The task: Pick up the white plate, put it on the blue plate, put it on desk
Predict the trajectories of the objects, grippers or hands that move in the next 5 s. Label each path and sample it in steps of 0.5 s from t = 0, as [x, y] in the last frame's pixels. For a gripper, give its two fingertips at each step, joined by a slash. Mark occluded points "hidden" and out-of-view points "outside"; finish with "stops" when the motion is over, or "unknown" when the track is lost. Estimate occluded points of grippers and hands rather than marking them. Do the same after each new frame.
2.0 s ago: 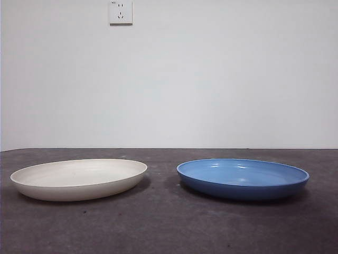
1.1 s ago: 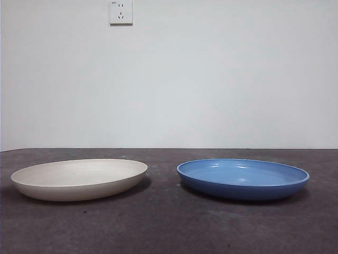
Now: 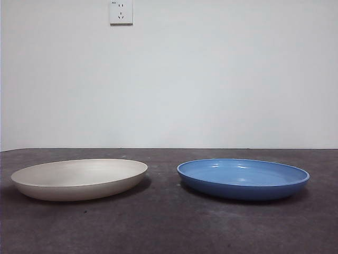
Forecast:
white plate: [79, 179] [79, 179] [79, 179] [79, 179] [79, 179] [79, 179] [79, 180] [82, 178] [91, 159] [132, 107] [187, 100]
left gripper: outside [19, 20]/[0, 38] [48, 86]/[3, 99] [61, 132]/[14, 141] [55, 161]/[9, 168] [51, 171]/[10, 177] [39, 174]/[19, 174] [34, 170]/[28, 170] [43, 146]/[38, 147] [82, 103]/[78, 104] [136, 97]/[133, 98]

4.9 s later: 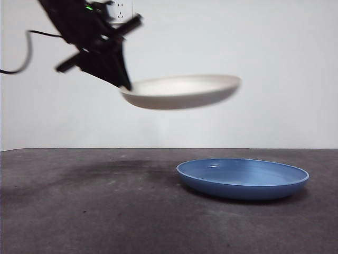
white plate: [180, 92] [216, 133] [240, 165] [241, 172] stops
left gripper: [130, 89]/[127, 91] [162, 125]/[158, 126] [185, 152]/[178, 153] [197, 145]/[168, 153] [172, 67]/[142, 82] [102, 23]/[73, 47] [98, 0]/[74, 19] stops
right gripper: outside outside outside outside outside outside outside [302, 110]/[336, 125] [283, 153]/[321, 166] [285, 172]/[308, 181] [297, 175]/[305, 176]

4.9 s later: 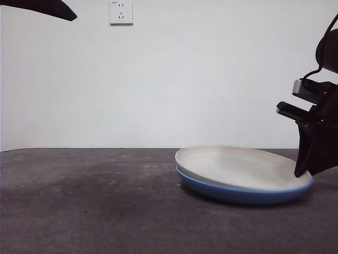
white plate: [242, 173] [244, 163] [225, 126] [194, 115] [168, 146] [160, 168] [160, 170] stops
blue plate: [245, 181] [247, 171] [227, 134] [195, 123] [170, 154] [161, 176] stops
right gripper: [297, 176]/[305, 178] [297, 163]/[306, 164] [278, 131]/[287, 132] [246, 121]/[254, 122] [221, 147]/[228, 149] [214, 169]/[221, 170] [207, 159]/[225, 166] [211, 114]/[235, 125] [238, 50]/[262, 67] [263, 14]/[287, 41] [269, 6]/[293, 37]

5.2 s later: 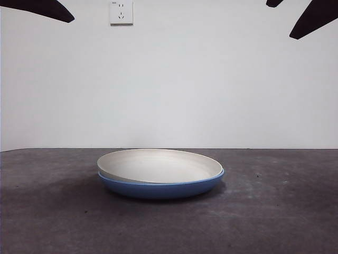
right gripper: [269, 6]/[292, 37] [279, 20]/[284, 24] stops

